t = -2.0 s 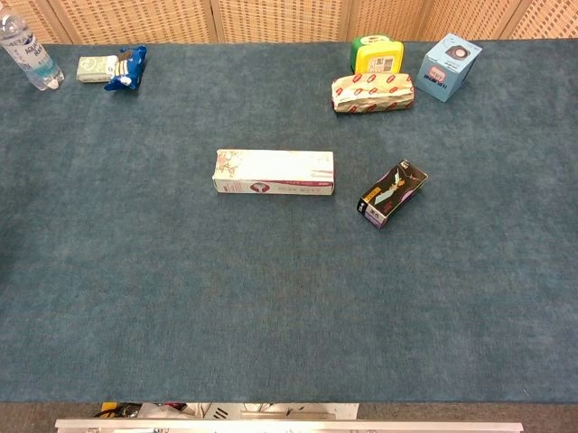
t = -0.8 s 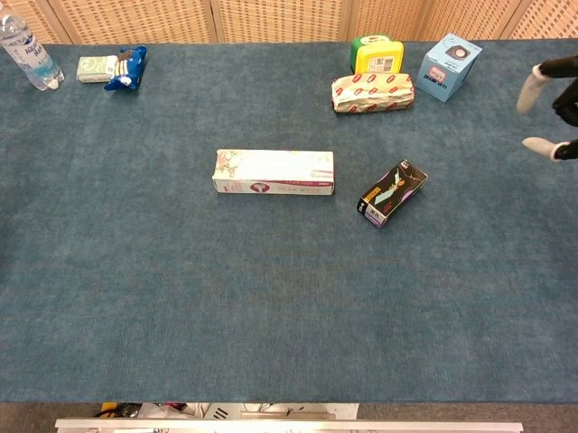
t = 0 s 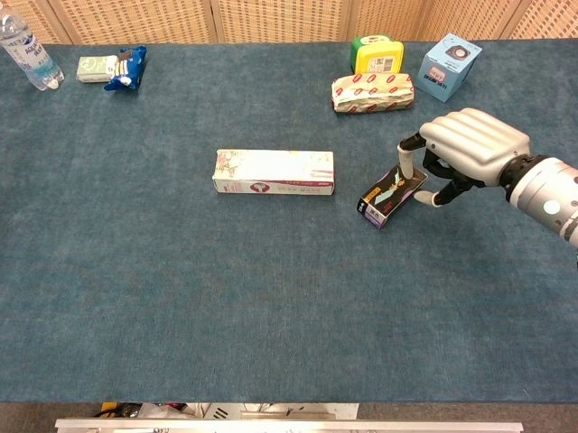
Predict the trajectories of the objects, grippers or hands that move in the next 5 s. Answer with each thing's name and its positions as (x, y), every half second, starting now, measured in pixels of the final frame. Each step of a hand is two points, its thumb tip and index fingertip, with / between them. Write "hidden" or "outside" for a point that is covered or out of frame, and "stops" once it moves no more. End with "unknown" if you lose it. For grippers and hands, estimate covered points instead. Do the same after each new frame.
light blue label sticker: (386, 194) (386, 194) (386, 194) (384, 194) (365, 170) (320, 145) (279, 143) (269, 155) (271, 160) (276, 161) (281, 161)
right robot hand: (416, 195)/(408, 176) (396, 199)/(387, 182) (384, 204)/(376, 189) (381, 197)/(377, 192) (363, 173)/(360, 168) (317, 146)/(315, 141) (279, 141)/(278, 137) (267, 150)/(267, 146) (268, 156)/(268, 152) (274, 158)/(274, 154) (279, 158)/(280, 153)

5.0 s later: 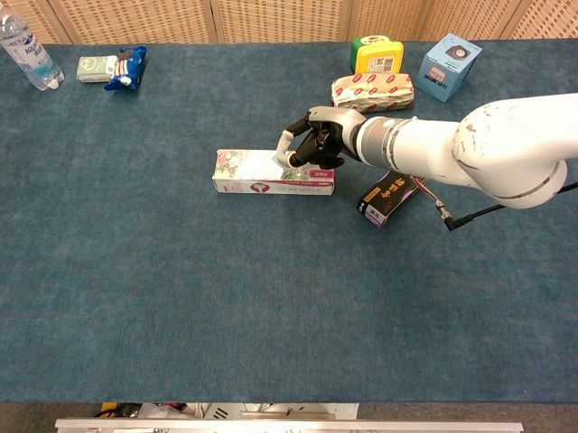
right robot hand: (279, 158)/(280, 153) (283, 160)/(284, 155) (282, 156)/(276, 153) (281, 148)/(276, 141) (285, 125)/(282, 111) (380, 62)/(370, 36) (515, 50)/(502, 21) (557, 60)/(544, 31) (564, 64)/(551, 36) (567, 69)/(555, 42) (575, 73)/(563, 46)
left robot hand: outside outside outside outside outside outside (5, 147)/(37, 67) (83, 150)/(129, 91) (158, 153)/(212, 110) (212, 161)/(269, 127) (237, 172)/(292, 145)

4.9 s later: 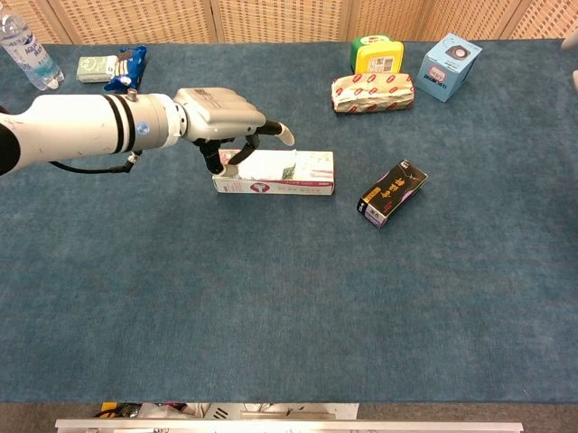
left robot hand: (236, 170)/(292, 143) (240, 176)/(291, 152) (245, 174)/(295, 150) (249, 179)/(300, 156) (250, 178)/(301, 156) (249, 175)/(300, 152) (247, 177)/(297, 152) (247, 182)/(298, 159) (244, 180)/(294, 157) (243, 181)/(293, 158) (237, 175)/(285, 151)

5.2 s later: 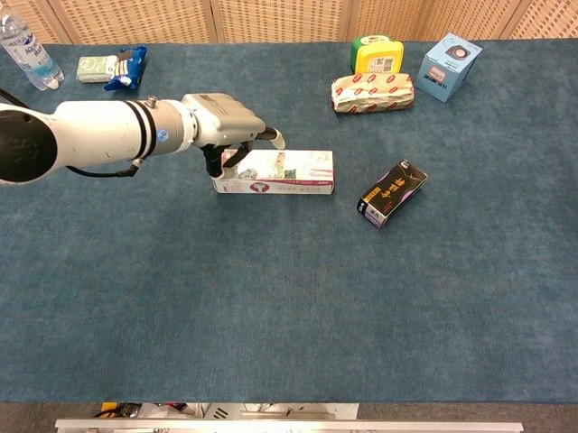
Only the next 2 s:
left robot hand: (235, 172)/(282, 148) (240, 176)/(288, 153) (238, 177)/(286, 152) (221, 153)/(273, 123) (131, 102)/(164, 44)

